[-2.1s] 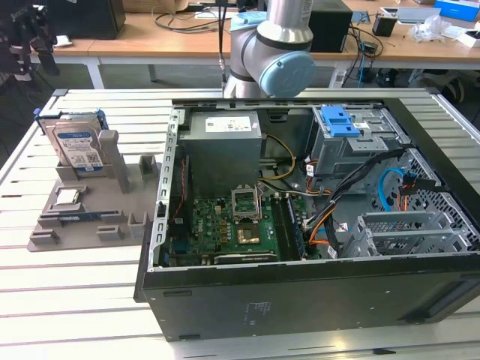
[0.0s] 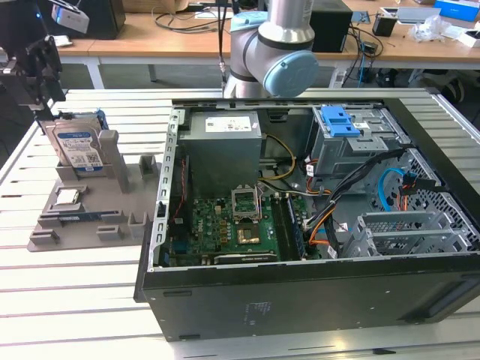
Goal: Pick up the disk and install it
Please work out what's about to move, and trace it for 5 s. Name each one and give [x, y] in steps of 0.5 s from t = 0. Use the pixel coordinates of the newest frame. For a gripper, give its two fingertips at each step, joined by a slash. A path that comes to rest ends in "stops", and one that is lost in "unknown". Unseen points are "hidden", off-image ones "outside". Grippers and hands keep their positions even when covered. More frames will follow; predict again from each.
black two-finger gripper: [46, 120]/[69, 112] [49, 126]/[71, 117] [51, 130]/[73, 121] [52, 132]/[75, 123] [54, 135]/[76, 126] [56, 139]/[77, 130] [58, 142]/[78, 132] [59, 144]/[79, 134] [61, 142]/[72, 134] [63, 141]/[69, 134] [64, 141]/[67, 133]

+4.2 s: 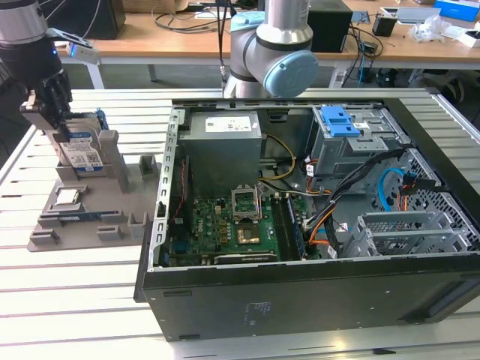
hard disk in blue caddy: [78, 145] [78, 145] [78, 145] [78, 145] [78, 145] [78, 145] [77, 141] [76, 138] [75, 135] [73, 131] [72, 127]
black two-finger gripper: [62, 142]/[70, 134] [63, 141]/[68, 134] [64, 141]/[67, 133] [64, 141]/[67, 133] [64, 141]/[67, 133] [64, 141]/[67, 133] [62, 138]/[66, 131] [60, 135]/[65, 127] [58, 131]/[63, 123] [56, 127]/[61, 120] [55, 123]/[59, 116]

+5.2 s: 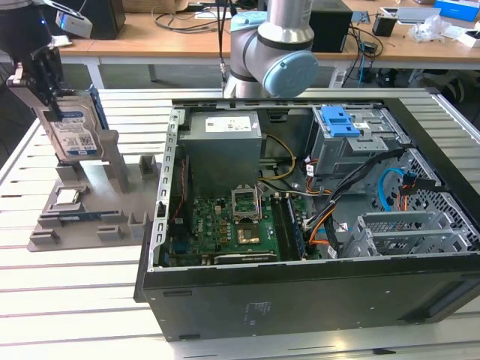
hard disk in blue caddy: [71, 126] [69, 121] [67, 116] [66, 109] [64, 102] [62, 95] [60, 88] [57, 82] [54, 75] [51, 67] [48, 59]
black two-finger gripper: [54, 121]/[59, 114] [51, 116]/[55, 108] [49, 111]/[53, 103] [45, 103]/[49, 96] [41, 95]/[46, 88] [38, 88]/[43, 81] [35, 81]/[40, 74] [32, 75]/[37, 68] [28, 67]/[34, 60] [25, 58]/[30, 51] [20, 50]/[26, 43]

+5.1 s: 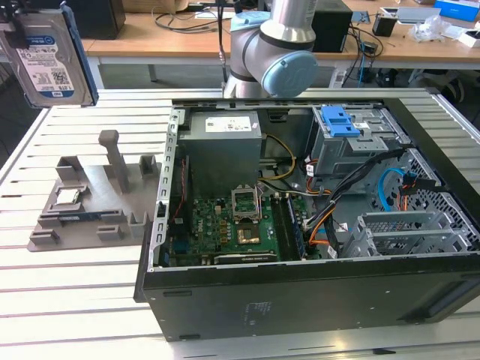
hard disk in blue caddy: [47, 57] [44, 48] [41, 39] [38, 29] [46, 29] [53, 29] [60, 29] [70, 29] [85, 29] [102, 29] [116, 29]
black two-finger gripper: [19, 48]/[25, 41] [14, 37]/[21, 30] [9, 25]/[16, 19] [4, 14]/[11, 8] [12, 14]/[20, 8] [21, 14]/[28, 8] [29, 14]/[36, 8] [41, 14]/[47, 8] [56, 14]/[62, 8] [75, 15]/[80, 9] [90, 15]/[95, 9]

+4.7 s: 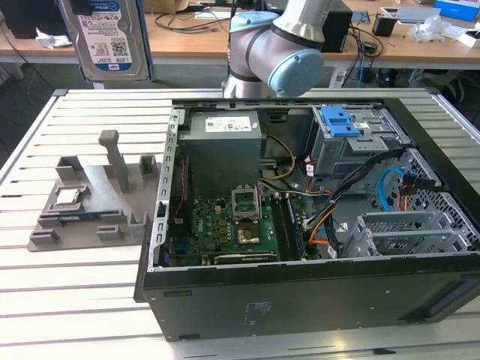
hard disk in blue caddy: [109, 29] [121, 29] [130, 29] [140, 29] [156, 29] [168, 29] [181, 29] [192, 29] [203, 29] [214, 30] [225, 31]
black two-finger gripper: [83, 15]/[88, 9] [95, 15]/[100, 9] [106, 15]/[110, 9] [118, 15]/[121, 9] [135, 15]/[139, 9] [149, 15]/[152, 9] [163, 15]/[165, 9] [175, 15]/[177, 9] [186, 16]/[188, 10] [198, 17]/[200, 11] [210, 17]/[211, 11]

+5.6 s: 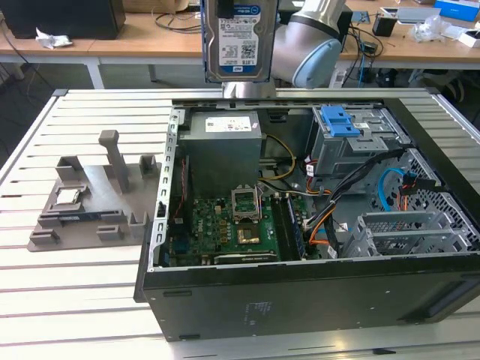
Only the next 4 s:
hard disk in blue caddy: [239, 31] [247, 32] [255, 32] [261, 33] [266, 33] [271, 33] [276, 34] [281, 34] [287, 34]
black two-finger gripper: [225, 18]/[226, 12] [234, 19]/[234, 13] [242, 19]/[242, 13] [249, 20]/[248, 13] [254, 20]/[253, 14] [259, 20]/[259, 14] [265, 20]/[264, 14] [271, 20]/[269, 14] [277, 21]/[275, 15]

